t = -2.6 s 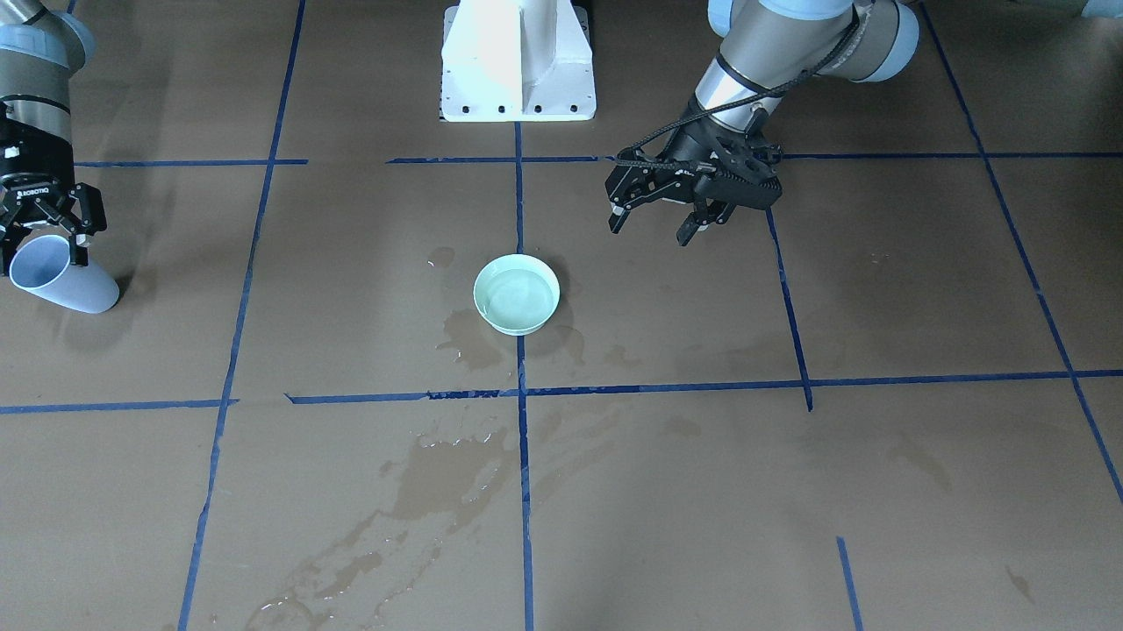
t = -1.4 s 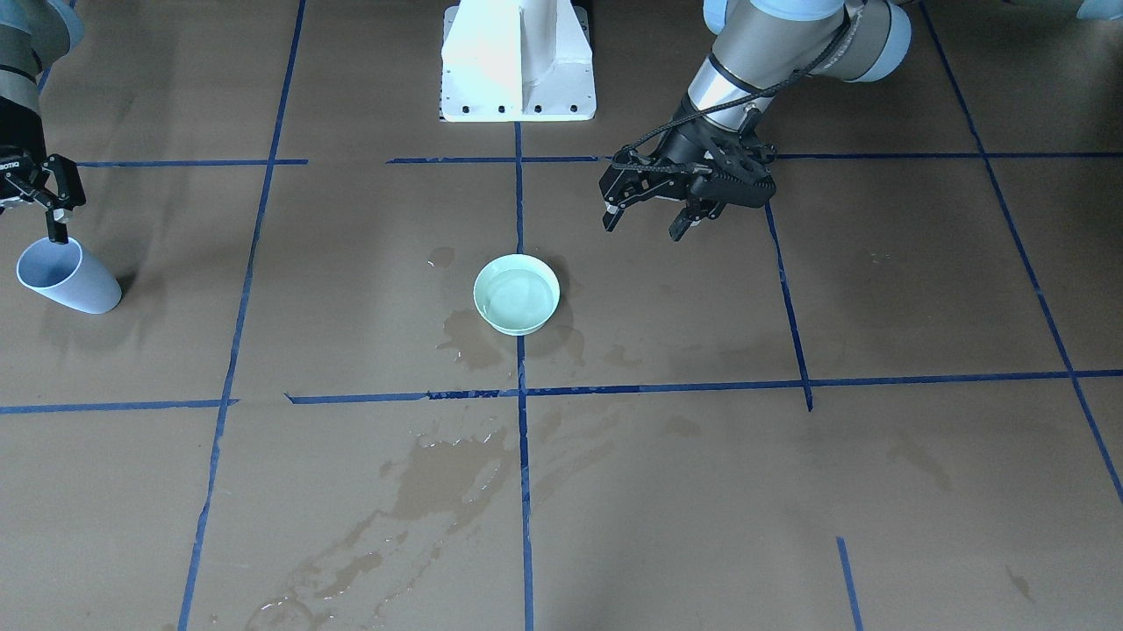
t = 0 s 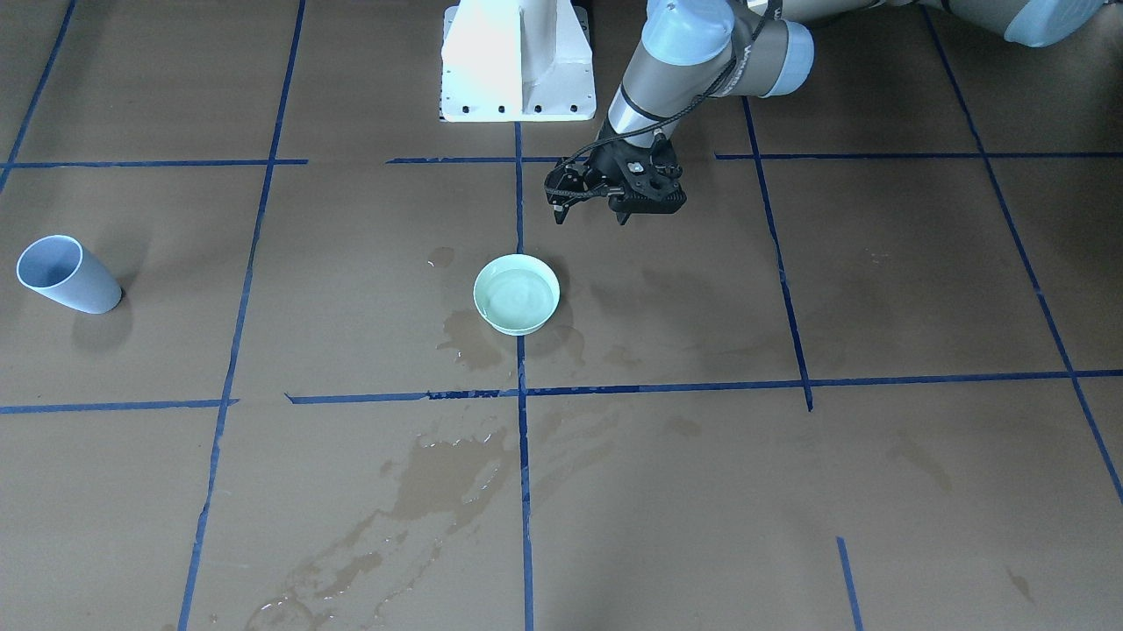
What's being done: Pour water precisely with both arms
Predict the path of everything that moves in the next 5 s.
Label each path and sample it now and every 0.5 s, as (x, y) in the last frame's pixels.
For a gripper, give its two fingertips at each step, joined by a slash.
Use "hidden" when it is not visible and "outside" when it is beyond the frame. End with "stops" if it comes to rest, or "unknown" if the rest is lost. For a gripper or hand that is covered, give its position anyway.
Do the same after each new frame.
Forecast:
pale green bowl: (516, 294) (516, 294) (516, 294) (516, 294) (516, 294) (518, 294) (521, 293) (554, 294) (630, 293) (713, 292) (792, 290)
robot's left gripper: (617, 220)/(560, 219) (595, 235)/(537, 238) (597, 257)/(541, 263) (595, 275)/(544, 285) (585, 281)/(548, 289) (563, 283)/(553, 285) (558, 285)/(556, 286) (586, 289)/(585, 290) (650, 291)/(648, 291) (736, 295)/(734, 295) (821, 290)/(820, 290)

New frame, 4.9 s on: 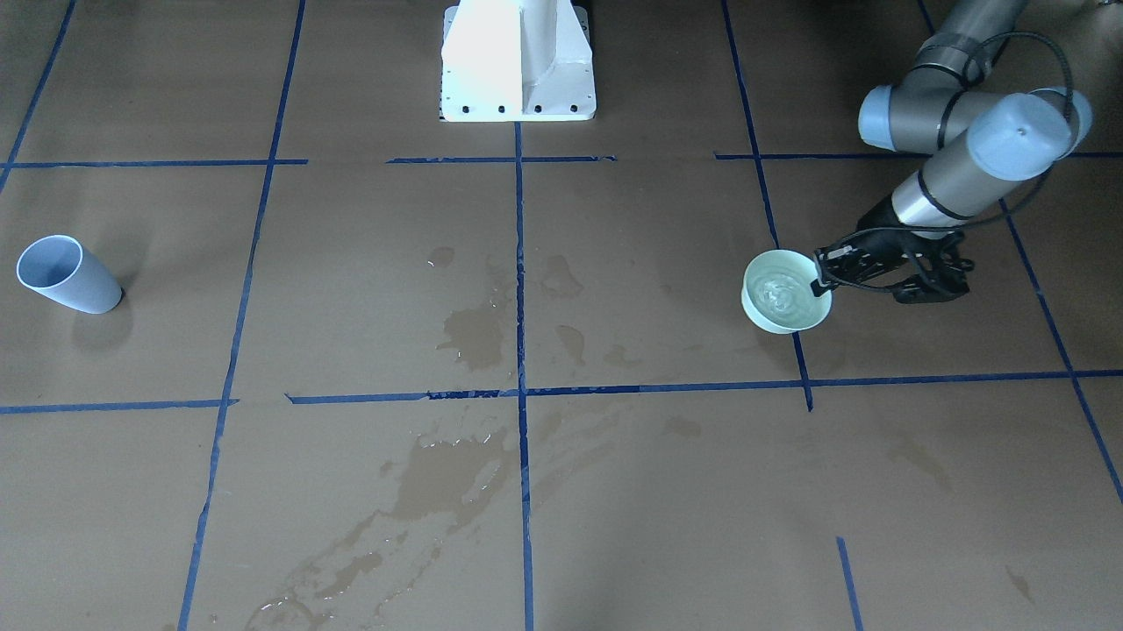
pale green bowl: (786, 291) (834, 285) (881, 278) (917, 273) stops
robot's left gripper: (809, 291)/(808, 291) (894, 282)/(892, 282) (937, 281)/(935, 281) (948, 275)/(947, 275) (958, 275)/(945, 274) (1016, 275)/(970, 272) outside/(1071, 256) outside outside outside outside

